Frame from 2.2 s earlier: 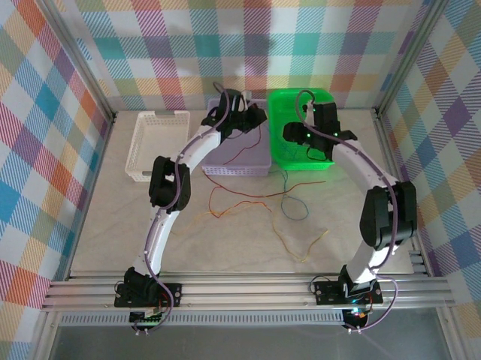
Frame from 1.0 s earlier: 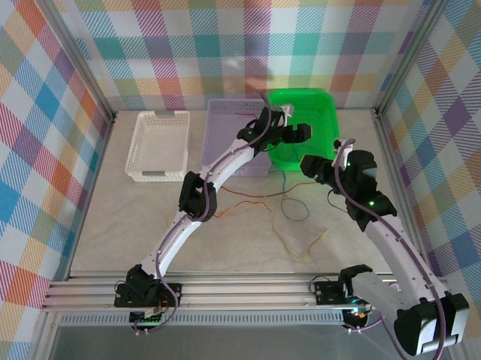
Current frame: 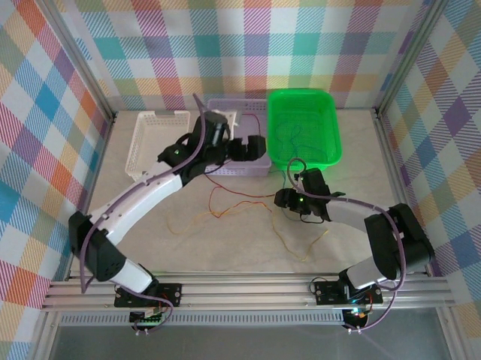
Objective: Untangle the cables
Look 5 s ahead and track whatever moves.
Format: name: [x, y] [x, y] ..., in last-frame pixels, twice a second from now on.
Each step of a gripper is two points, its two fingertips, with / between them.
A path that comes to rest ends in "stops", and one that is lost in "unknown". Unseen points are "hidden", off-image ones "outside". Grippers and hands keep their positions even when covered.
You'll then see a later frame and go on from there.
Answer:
yellow cable: [294, 238] [296, 219] [298, 200] [294, 173] [261, 182] [244, 191] [215, 178] [181, 161] [162, 151] stops
robot's left gripper: [237, 143]/[263, 143] [222, 186]/[246, 186] [221, 208]/[244, 206] [220, 197]/[242, 196] [230, 186]/[247, 187] [240, 184]/[247, 184] [226, 176]/[226, 176] [164, 144]/[164, 144] [146, 132]/[146, 132] [150, 138]/[150, 138] [163, 144]/[163, 144]
robot's right gripper: [276, 199]/[288, 203] [275, 195]/[279, 196] [287, 165]/[288, 165] [285, 123]/[286, 123] [246, 140]/[247, 140] [229, 152]/[230, 151] [230, 150]/[238, 149] [254, 169]/[268, 168] [257, 179]/[270, 178] [260, 194]/[273, 192] [258, 199]/[271, 197]

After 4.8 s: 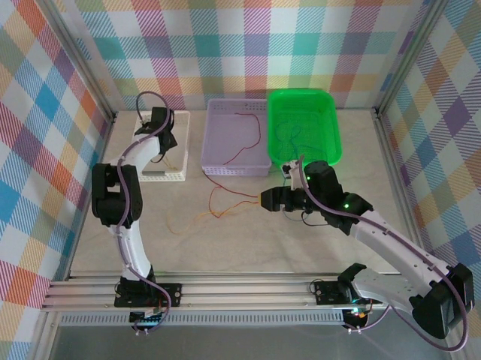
yellow cable: [210, 215] [210, 215] [210, 215] [210, 215] [209, 214] [209, 214] [209, 214] [210, 214] [213, 226] [229, 226] [234, 224]
bent red cable: [232, 203] [232, 203] [232, 203] [230, 202] [228, 201] [228, 202] [229, 201] [232, 199] [238, 191] [243, 183] [240, 181]
robot's left gripper: [158, 144]/[158, 144] [160, 151]/[167, 148] [153, 136]/[174, 122] [155, 145]/[175, 127] [189, 194]/[213, 184] [202, 206]/[226, 200] [214, 211]/[237, 208] [227, 205]/[236, 205] [235, 203]/[235, 203] [241, 196]/[241, 196] [238, 199]/[238, 199]
robot's right gripper: [259, 198]/[272, 196] [257, 201]/[270, 198] [256, 202]/[272, 200] [256, 209]/[269, 207] [259, 202]/[260, 202] [250, 202]/[261, 198] [251, 205]/[264, 201] [249, 206]/[262, 202] [249, 208]/[262, 204] [246, 202]/[259, 202] [247, 200]/[258, 199]

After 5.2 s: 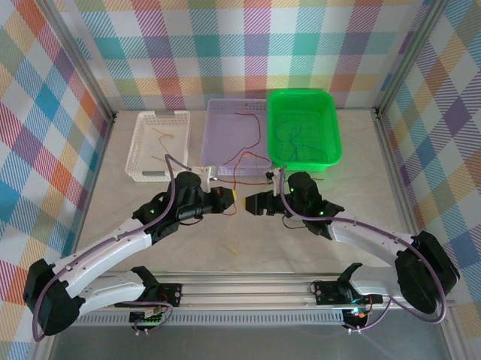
yellow cable: [235, 223] [242, 220] [248, 217] [255, 213] [259, 214] [263, 202] [259, 206] stops
bent red cable: [239, 180] [244, 191] [248, 202] [253, 212] [251, 212] [251, 207] [253, 205] [252, 204] [249, 202] stops
robot's left gripper: [235, 195]/[235, 195] [231, 191]/[231, 191] [230, 189]/[230, 189] [224, 201]/[236, 197] [225, 212]/[237, 208] [233, 221]/[245, 225] [233, 221]/[247, 228] [252, 227]/[260, 240] [254, 226]/[267, 243] [260, 225]/[274, 241] [266, 226]/[276, 238]
robot's right gripper: [242, 202]/[251, 199] [228, 227]/[235, 220] [231, 220]/[232, 220] [247, 206]/[247, 206] [248, 205]/[248, 205] [250, 191]/[250, 191] [250, 191]/[250, 191] [249, 188]/[249, 188] [248, 188]/[249, 188] stops

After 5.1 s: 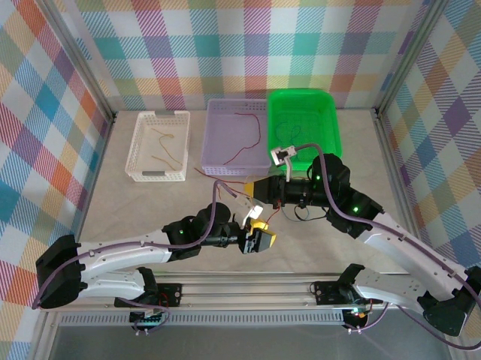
yellow cable: [258, 205] [262, 196] [277, 198] [295, 203] [305, 201] [309, 195] [314, 184] [315, 164] [306, 152] [294, 148] [286, 149]
bent red cable: [247, 202] [249, 199] [232, 196] [210, 193] [207, 167] [217, 126] [234, 107] [242, 124] [241, 139] stops
robot's left gripper: [267, 227]/[275, 236] [267, 234]/[267, 234] [243, 244]/[243, 244] [196, 223]/[196, 223] [166, 194]/[166, 194] [222, 155]/[222, 155] [238, 115]/[238, 115] [251, 122]/[251, 122] [250, 139]/[256, 138] [244, 138]/[257, 137] [260, 151]/[269, 155]
robot's right gripper: [245, 187]/[245, 187] [257, 180]/[257, 180] [307, 157]/[307, 157] [333, 177]/[333, 177] [343, 193]/[343, 193] [345, 181]/[345, 181] [346, 157]/[347, 157] [337, 133]/[337, 133] [318, 127]/[318, 127] [308, 121]/[308, 121] [296, 120]/[296, 120]

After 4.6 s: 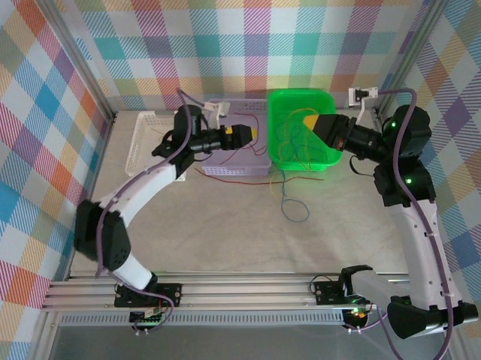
yellow cable: [292, 147] [285, 149] [278, 152] [271, 155] [228, 145] [185, 135] [171, 134] [164, 136] [162, 143] [162, 148] [162, 150]
robot's left gripper: [242, 133]/[254, 132] [264, 156]/[273, 161] [265, 161]/[272, 165] [265, 166]/[265, 166] [227, 148]/[227, 148] [170, 108]/[170, 108] [145, 98]/[145, 98] [139, 99]/[139, 99] [151, 127]/[151, 127] [149, 145]/[150, 145] [140, 158]/[147, 152]
robot's right gripper: [305, 120]/[305, 120] [293, 121]/[293, 121] [280, 130]/[280, 130] [281, 128]/[281, 128] [274, 145]/[280, 147] [274, 159]/[284, 162] [268, 167]/[279, 169] [260, 174]/[271, 174] [268, 179]/[285, 181] [281, 198]/[301, 201] [283, 201]/[303, 204]

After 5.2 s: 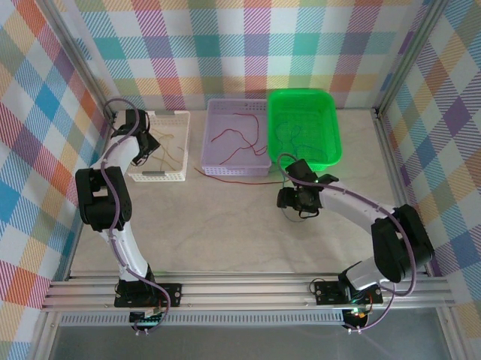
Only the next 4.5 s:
blue cable: [291, 198] [291, 198] [291, 198] [295, 200] [295, 183] [294, 161] [294, 139] [292, 136] [290, 133] [288, 131]
robot's left gripper: [138, 157]/[150, 147] [142, 148]/[161, 131] [140, 147]/[160, 126] [140, 165]/[161, 146] [142, 173]/[164, 154] [148, 176]/[170, 158] [153, 176]/[176, 159] [161, 177]/[185, 163] [169, 180]/[195, 167] [170, 180]/[195, 168]
robot's right gripper: [283, 202]/[302, 205] [280, 195]/[297, 197] [282, 192]/[291, 193] [284, 194]/[285, 194] [293, 180]/[293, 180] [301, 116]/[301, 117] [295, 113]/[296, 113] [291, 120]/[300, 123] [269, 154]/[285, 154] [256, 186]/[271, 182]

